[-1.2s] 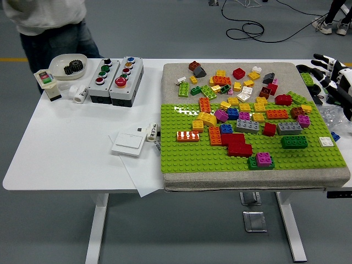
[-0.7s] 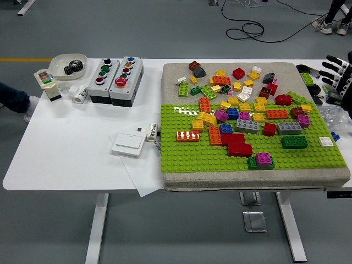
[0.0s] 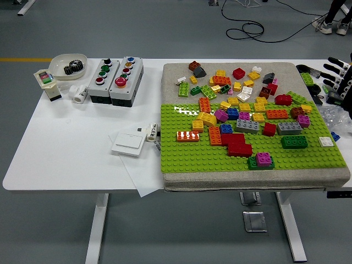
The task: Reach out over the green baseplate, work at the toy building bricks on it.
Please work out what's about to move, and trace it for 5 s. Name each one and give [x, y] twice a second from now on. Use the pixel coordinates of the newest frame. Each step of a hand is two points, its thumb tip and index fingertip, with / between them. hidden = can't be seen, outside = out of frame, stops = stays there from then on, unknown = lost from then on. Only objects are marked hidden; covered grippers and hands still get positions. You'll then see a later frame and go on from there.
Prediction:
black and white robot hand: [351, 55]/[329, 59] [348, 58]/[325, 65] [345, 63]/[322, 70] [341, 68]/[321, 76] [343, 68]/[323, 77] [345, 66]/[325, 74] [345, 65]/[325, 73] [347, 64]/[326, 72] [346, 63]/[326, 71] [344, 65]/[324, 73] [342, 68]/[321, 75]

